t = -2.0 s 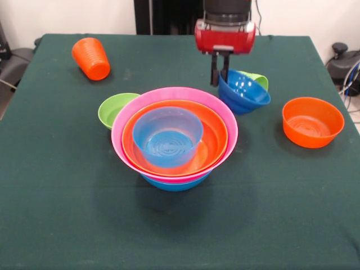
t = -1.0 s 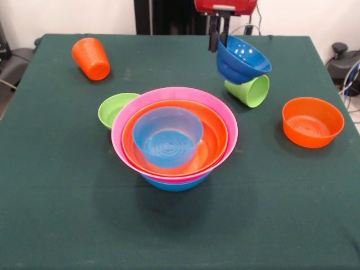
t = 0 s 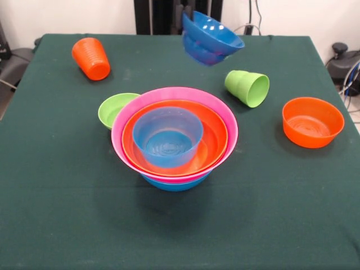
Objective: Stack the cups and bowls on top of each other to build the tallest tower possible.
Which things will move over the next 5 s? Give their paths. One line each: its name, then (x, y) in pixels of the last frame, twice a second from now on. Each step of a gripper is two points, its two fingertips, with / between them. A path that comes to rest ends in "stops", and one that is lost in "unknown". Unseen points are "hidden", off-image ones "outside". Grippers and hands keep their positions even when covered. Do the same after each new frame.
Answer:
dark blue bowl: (211, 38) (177, 49) (178, 55) (188, 57) (207, 59) (214, 80) (216, 90) (210, 92) (202, 95) (184, 102) (182, 104)
gripper: (181, 28)/(181, 28) (150, 40)/(150, 40) (154, 48)/(154, 48) (166, 48)/(166, 48) (182, 50)/(182, 50) (188, 72)/(188, 72) (188, 83)/(188, 83) (183, 85)/(183, 85) (172, 87)/(172, 87) (153, 94)/(153, 94) (152, 97)/(152, 97)

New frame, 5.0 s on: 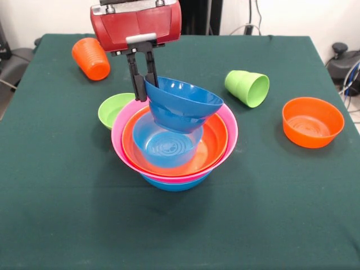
dark blue bowl: (182, 104) (192, 109) (217, 112) (212, 112) (179, 118) (165, 125) (168, 132) (174, 137) (173, 139) (164, 140) (164, 139)
gripper: (152, 97)/(152, 97) (163, 102)/(163, 102) (189, 108)/(189, 108) (183, 108)/(183, 108) (148, 111)/(148, 111) (138, 123)/(138, 123) (139, 129)/(139, 129) (148, 136)/(148, 136) (148, 137)/(148, 137) (147, 132)/(134, 135) (156, 130)/(130, 136)

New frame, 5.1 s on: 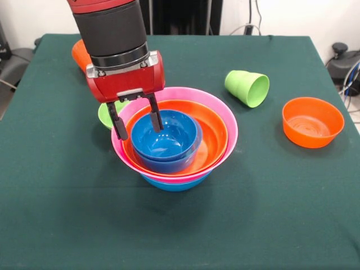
gripper: (157, 130)/(131, 136) (162, 132)/(137, 138) (161, 87)/(133, 92) (204, 22)/(175, 26) (225, 6)/(197, 10) (216, 19)/(189, 22) (230, 32)/(204, 36) (256, 40)/(233, 43) (277, 53)/(255, 57) (259, 59)/(238, 61) (249, 60)/(228, 62)

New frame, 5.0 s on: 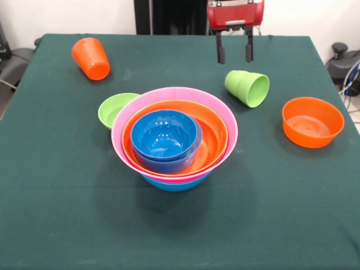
gripper: (249, 60)/(228, 62) (260, 62)/(240, 63) (282, 63)/(262, 65) (275, 67)/(255, 68) (256, 69)/(237, 68) (253, 73)/(234, 72) (252, 76)/(233, 76) (261, 80)/(241, 80) (274, 80)/(254, 80) (272, 81)/(253, 81) (259, 82)/(244, 81)

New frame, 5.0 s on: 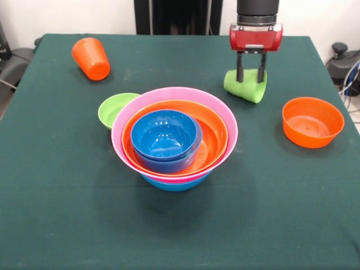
gripper: (259, 82)/(244, 81) (251, 82)/(251, 82) (250, 83)/(250, 83) (258, 85)/(243, 84) (260, 86)/(240, 85) (251, 85)/(231, 83) (241, 81)/(223, 77) (231, 79)/(212, 74) (235, 78)/(216, 73) (243, 79)/(224, 73) (254, 79)/(235, 73)

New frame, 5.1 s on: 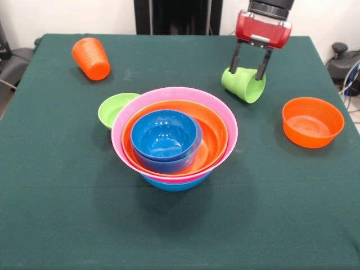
gripper: (257, 79)/(238, 73) (270, 82)/(251, 77) (264, 84)/(245, 79) (251, 85)/(233, 78) (234, 91)/(215, 83) (225, 92)/(206, 84) (234, 91)/(215, 84) (243, 91)/(224, 83) (255, 90)/(236, 83) (272, 90)/(252, 84) (267, 95)/(249, 88)

